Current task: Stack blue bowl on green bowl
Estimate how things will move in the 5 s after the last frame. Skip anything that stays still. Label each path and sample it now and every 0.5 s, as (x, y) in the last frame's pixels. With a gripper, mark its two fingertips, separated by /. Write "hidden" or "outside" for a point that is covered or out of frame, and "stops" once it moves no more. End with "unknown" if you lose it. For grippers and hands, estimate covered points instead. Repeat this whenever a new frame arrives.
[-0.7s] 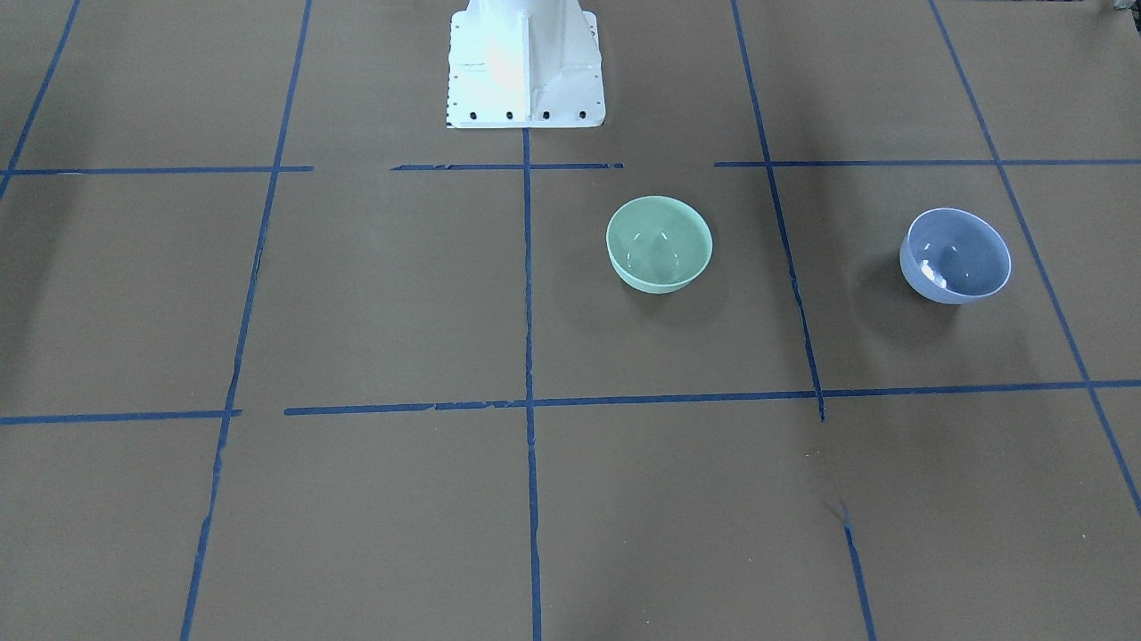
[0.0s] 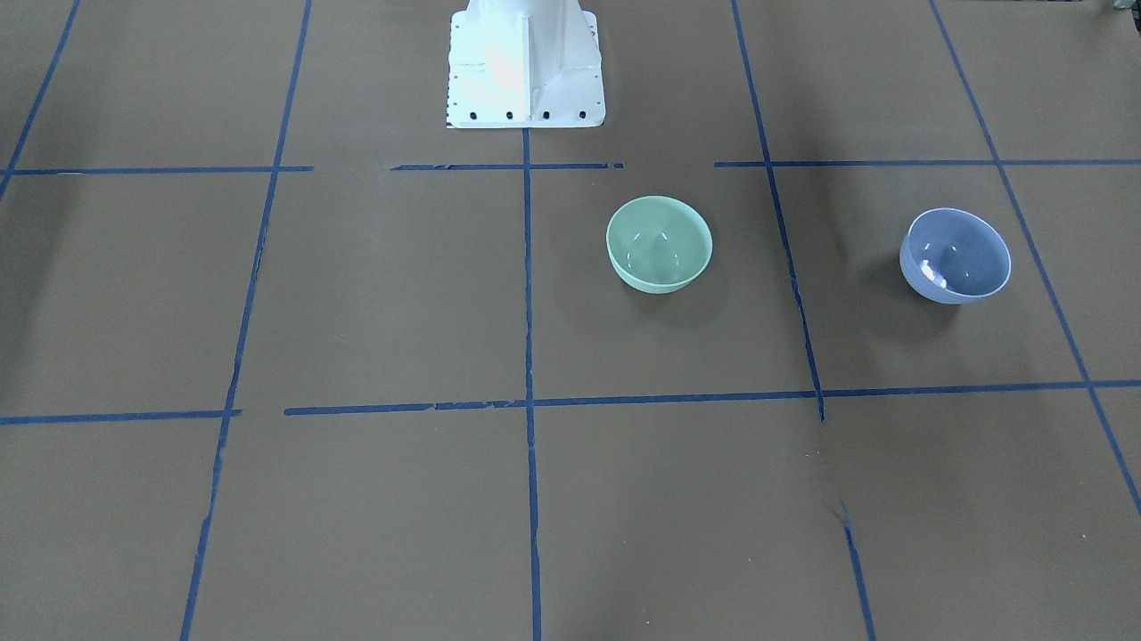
blue bowl: (954, 256) (954, 256) (954, 256) (935, 252) (909, 246) (883, 239) (809, 236) (727, 232) (667, 231) stops
robot's left gripper: outside outside/(1092, 226) (1044, 259)/(988, 254) (1018, 266)/(986, 264) (994, 262)/(992, 262) (945, 237)/(942, 237) (802, 228)/(799, 228) (731, 219)/(729, 219) (713, 216)/(710, 217) (723, 206)/(691, 215) (856, 215)/(794, 211)

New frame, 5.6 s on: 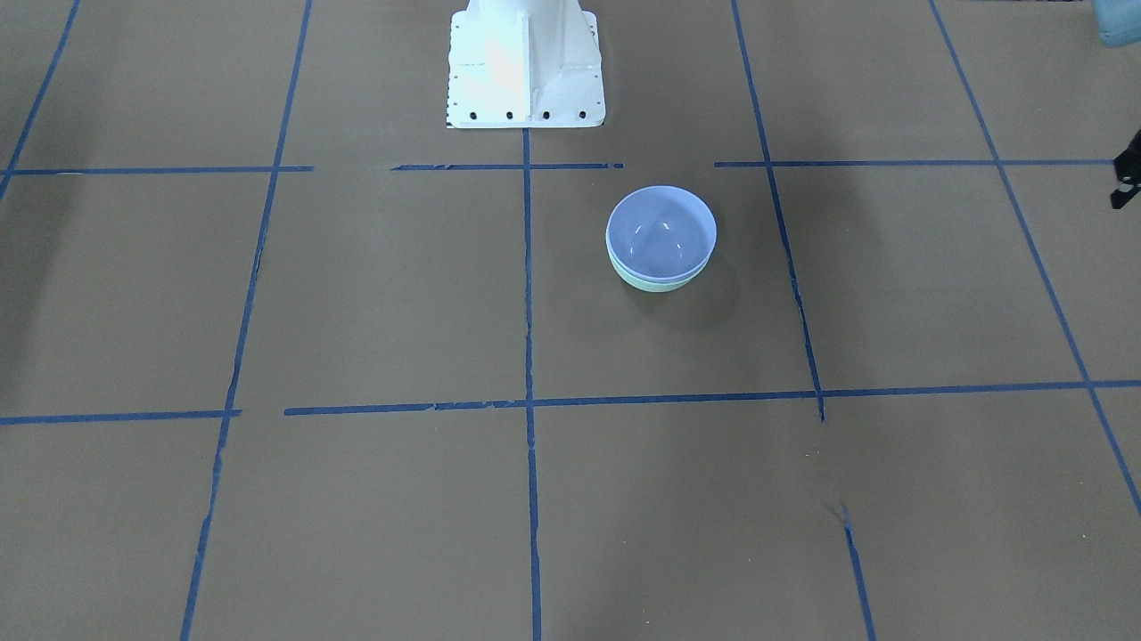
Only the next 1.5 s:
robot's left gripper: outside/(1112, 207) outside outside outside

